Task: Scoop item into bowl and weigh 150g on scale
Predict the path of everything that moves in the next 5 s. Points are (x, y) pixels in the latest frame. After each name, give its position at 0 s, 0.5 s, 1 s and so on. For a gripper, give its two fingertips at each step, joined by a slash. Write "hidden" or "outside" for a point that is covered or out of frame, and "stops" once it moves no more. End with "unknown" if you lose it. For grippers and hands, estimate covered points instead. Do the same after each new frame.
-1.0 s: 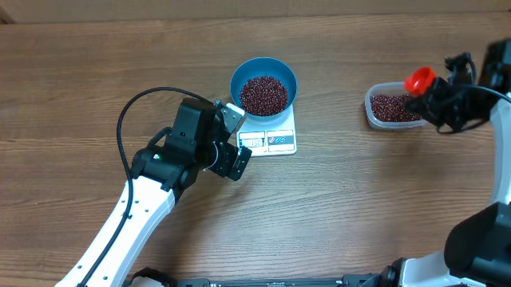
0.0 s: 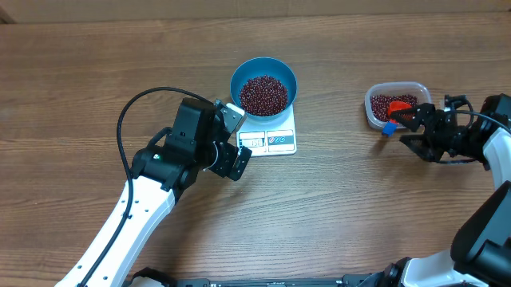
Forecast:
robot's left gripper: (213, 134)/(248, 154) (213, 134)/(248, 154) (213, 134)/(248, 154) (213, 134)/(248, 154) (213, 134)/(248, 154) (213, 134)/(248, 154) (213, 134)/(248, 154) (213, 134)/(248, 154) (213, 134)/(248, 154) (180, 134)/(219, 149) (131, 157)/(176, 161)
robot's right gripper: (392, 117)/(401, 138) (395, 125)/(420, 143) (387, 146)/(412, 168) (386, 135)/(428, 142) (375, 143)/(421, 139) (356, 161)/(397, 155) (353, 166)/(391, 160) stops

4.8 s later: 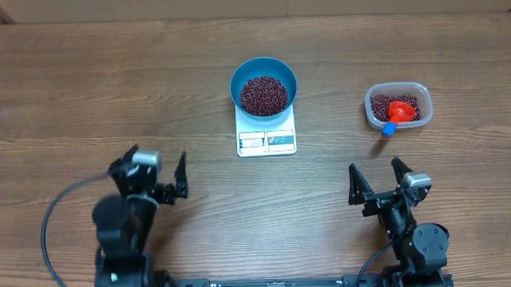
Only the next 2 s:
robot's left gripper: (139, 148)/(183, 154) (132, 167)/(176, 169) stops

